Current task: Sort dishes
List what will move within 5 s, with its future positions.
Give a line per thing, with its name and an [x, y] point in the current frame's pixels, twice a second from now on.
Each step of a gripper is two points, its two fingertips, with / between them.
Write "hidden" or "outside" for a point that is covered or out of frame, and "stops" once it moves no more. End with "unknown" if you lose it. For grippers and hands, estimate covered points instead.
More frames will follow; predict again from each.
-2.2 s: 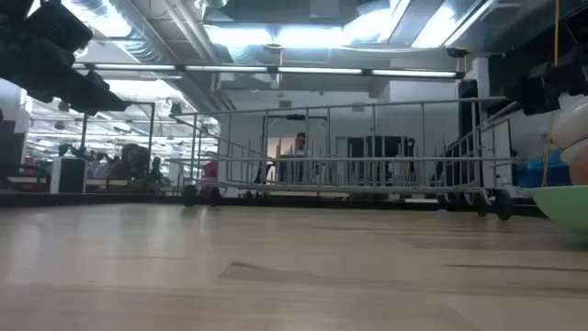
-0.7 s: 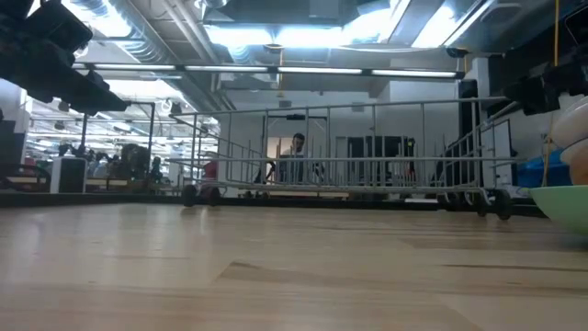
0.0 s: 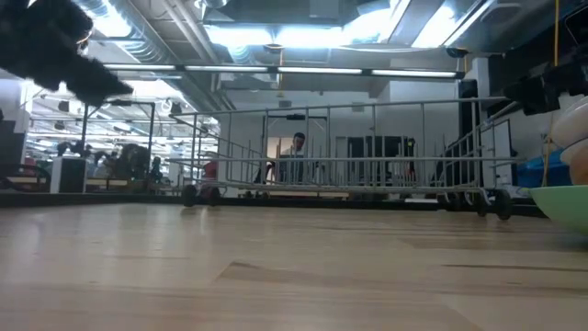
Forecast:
robot's left gripper: [136, 90]/[122, 79] [149, 37]/[136, 20] outside outside outside [505, 17]/[516, 15] [568, 48]/[571, 69] outside outside [586, 29]/outside [586, 29]/outside
robot's right gripper: [548, 75]/[508, 91] [548, 75]/[508, 91] [548, 75]/[508, 91] [548, 74]/[508, 90] outside/[504, 30] outside/[497, 26] outside/[511, 17] outside/[523, 6] outside outside outside

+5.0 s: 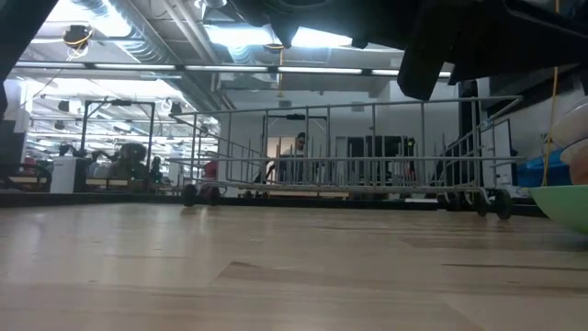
robot's left gripper: [586, 28]/outside outside outside outside outside outside outside outside outside outside outside

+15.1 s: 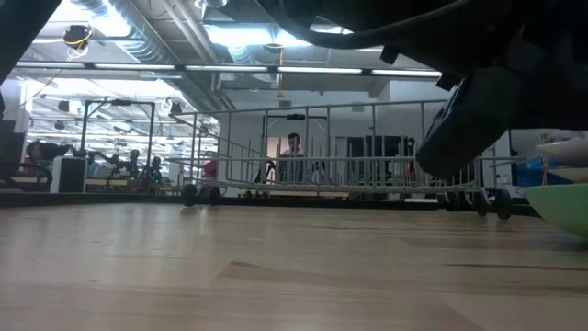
beige shallow bowl: [579, 131] [577, 120] [571, 112] [561, 110] [511, 62] [435, 8] [361, 48] [327, 73] [319, 86] [311, 103] [309, 114]
robot's left gripper: outside outside outside outside outside outside [349, 24]/[350, 24] [332, 63]/[333, 62] [325, 73]/[326, 72] [320, 82]/[322, 81] [316, 95]/[320, 93]

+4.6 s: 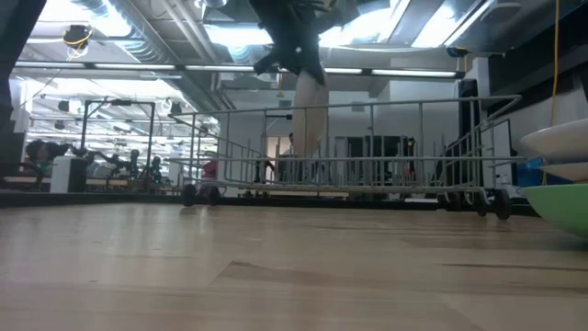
beige shallow bowl: [311, 109] [309, 116] [306, 124] [305, 130] [305, 136] stops
robot's left gripper: [319, 88]/[320, 87] [315, 96]/[321, 94] [307, 101]/[318, 97] [304, 103]/[316, 99] [293, 109]/[302, 106] [290, 68]/[298, 63] [326, 33]/[333, 22] outside [556, 90]/[554, 119] [569, 110]/[570, 141] [570, 108]/[571, 140]

